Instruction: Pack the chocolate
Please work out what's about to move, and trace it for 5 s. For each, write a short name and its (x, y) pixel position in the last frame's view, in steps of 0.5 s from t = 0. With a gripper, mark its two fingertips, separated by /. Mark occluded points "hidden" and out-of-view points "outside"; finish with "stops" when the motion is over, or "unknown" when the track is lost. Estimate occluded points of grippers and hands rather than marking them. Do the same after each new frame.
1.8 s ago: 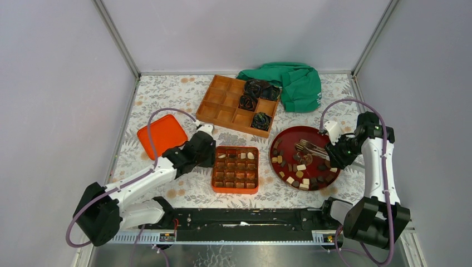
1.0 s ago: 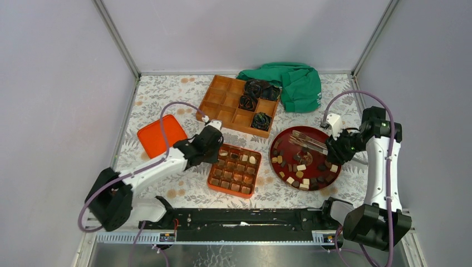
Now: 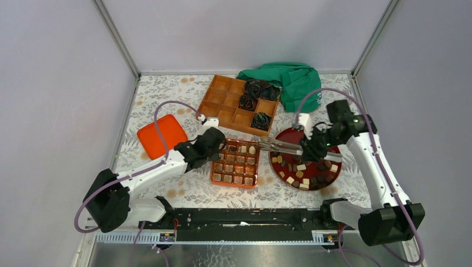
metal tongs: (300, 150) (286, 156) (286, 158) (286, 160) (304, 154) (314, 155) (314, 157) (313, 158) (313, 158) (313, 156) (304, 152)
white oval chocolate: (263, 144) (252, 156) (252, 160) (252, 165) stops
brown chocolate piece: (286, 153) hidden hidden hidden (286, 153) (286, 153) (286, 153) (286, 153) (286, 152) (284, 145) (269, 142)
robot's left gripper: (215, 152)/(215, 152) (214, 157)/(217, 157) (210, 153)/(219, 152) (205, 146)/(221, 148) (199, 137)/(216, 144) (196, 141)/(215, 149) stops
robot's right gripper: (302, 159)/(304, 153) (289, 164)/(290, 157) (289, 165)/(290, 159) (290, 169)/(291, 160) (304, 160)/(307, 153) (315, 163)/(321, 158) (312, 166)/(318, 162) (310, 167)/(315, 164) (311, 166)/(315, 163) (314, 162)/(317, 159) (305, 160)/(307, 156)

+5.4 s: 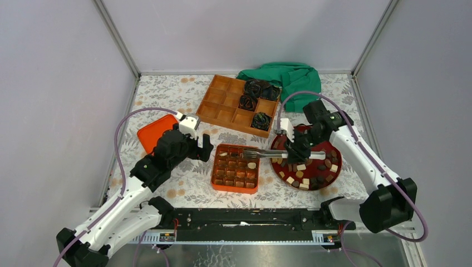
metal tongs: (285, 154) (276, 153) (274, 154) (290, 149) (304, 148) (312, 151) (325, 151) (333, 158) stops
brown chocolate piece: (247, 153) (240, 155) (241, 162) stops
robot's right gripper: (288, 162)/(288, 157) (280, 161)/(280, 156) (279, 162)/(280, 156) (281, 162)/(281, 157) (303, 159)/(306, 155) (310, 159)/(315, 155) (321, 159)/(326, 155) (334, 167)/(339, 163) (334, 172)/(341, 167) (333, 173)/(340, 168) (331, 169)/(337, 166)

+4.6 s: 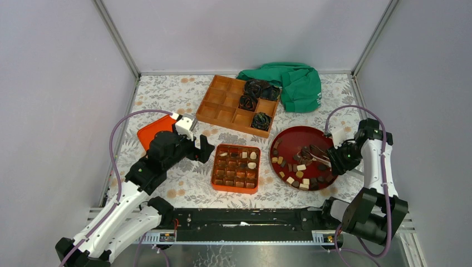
metal tongs: (333, 162) (333, 159) (333, 156) (324, 147) (296, 147) (277, 147) (271, 143) (260, 147) (256, 146) (256, 144) (301, 146)
orange compartment chocolate box: (235, 169) (235, 169) (235, 169) (235, 169) (235, 169) (231, 166) (226, 154) (226, 157) stops
white oval chocolate: (251, 165) (251, 165) (251, 165) (251, 165) (251, 165) (247, 164) (242, 152) (242, 154) stops
brown chocolate piece: (242, 164) (242, 164) (242, 164) (242, 164) (241, 165) (238, 163) (232, 151) (232, 153) stops
dark round chocolate: (305, 150) (305, 148) (304, 144) (292, 134) (261, 139) (240, 146) (231, 145) (224, 154) stops
robot's left gripper: (197, 138)/(214, 146) (197, 138)/(214, 146) (197, 138)/(215, 146) (205, 150)/(212, 151) (212, 156)/(216, 156) (212, 154)/(212, 154) (204, 143)/(204, 143) (205, 145)/(205, 145) stops
robot's right gripper: (333, 173)/(340, 168) (331, 169)/(337, 165) (332, 165)/(337, 162) (322, 157)/(326, 153) (296, 157)/(298, 151) (278, 154)/(279, 147) (276, 151)/(276, 144) (265, 154)/(264, 146) (260, 149)/(260, 142) (259, 151)/(259, 142) (307, 152)/(310, 145)

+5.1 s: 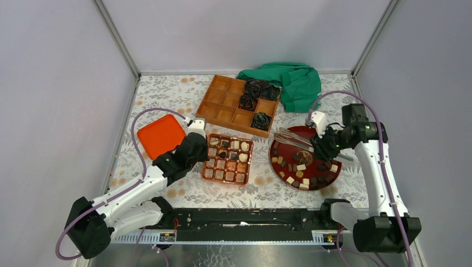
metal tongs: (313, 147) (327, 158) (329, 163) (329, 162) (328, 161) (327, 160) (311, 149) (278, 148) (257, 149) (251, 147) (252, 145)
dark square chocolate: (297, 158) (297, 158) (297, 158) (297, 158) (298, 156) (296, 155) (275, 144) (239, 148) (220, 155) stops
robot's right gripper: (313, 156)/(318, 150) (330, 171)/(334, 165) (335, 175)/(339, 168) (334, 173)/(338, 166) (332, 170)/(335, 164) (330, 169)/(333, 164) (323, 157)/(325, 152) (282, 154)/(282, 147) (264, 155)/(263, 149) (259, 151)/(258, 144) (259, 150)/(259, 143)

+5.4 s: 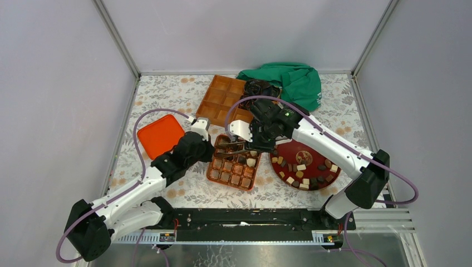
metal tongs: (252, 146) (288, 149) (314, 157) (323, 171) (328, 173) (329, 171) (330, 168) (329, 167) (328, 151) (291, 153) (280, 164)
white square chocolate: (301, 167) (301, 167) (301, 167) (301, 167) (301, 167) (300, 166) (299, 165) (299, 164) (297, 144) (251, 151) (241, 166)
robot's left gripper: (214, 148)/(214, 148) (210, 151)/(210, 151) (211, 155)/(211, 155) (203, 147)/(217, 148) (192, 134)/(211, 141) (193, 136)/(212, 144) (194, 136)/(213, 145) (194, 136)/(213, 145) (194, 136)/(213, 145) (197, 140)/(215, 147) (200, 148)/(213, 150)
robot's right gripper: (259, 152)/(259, 143) (279, 150)/(280, 143) (319, 168)/(322, 162) (329, 180)/(333, 173) (340, 182)/(344, 175) (341, 182)/(344, 176) (339, 178)/(342, 170) (336, 175)/(338, 170) (335, 160)/(338, 155) (293, 159)/(294, 153) (284, 170)/(284, 165)

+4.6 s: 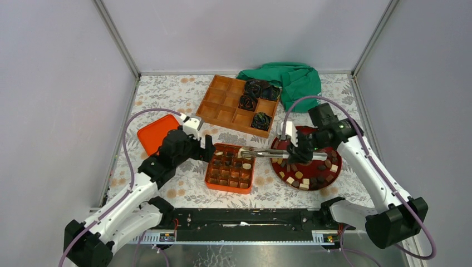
metal tongs: (284, 154) (280, 166) (281, 167) (286, 161) (294, 152) (303, 153) (312, 154) (320, 158) (327, 160) stops
white square chocolate: (242, 153) (242, 167) (244, 171) stops
robot's right gripper: (288, 161)/(288, 155) (285, 172)/(285, 166) (286, 173)/(286, 168) (284, 173)/(284, 165) (297, 161)/(299, 154) (303, 161)/(306, 156) (311, 163)/(314, 157) (324, 162)/(327, 155) (334, 170)/(337, 163) (340, 172)/(343, 165) (338, 172)/(342, 166)

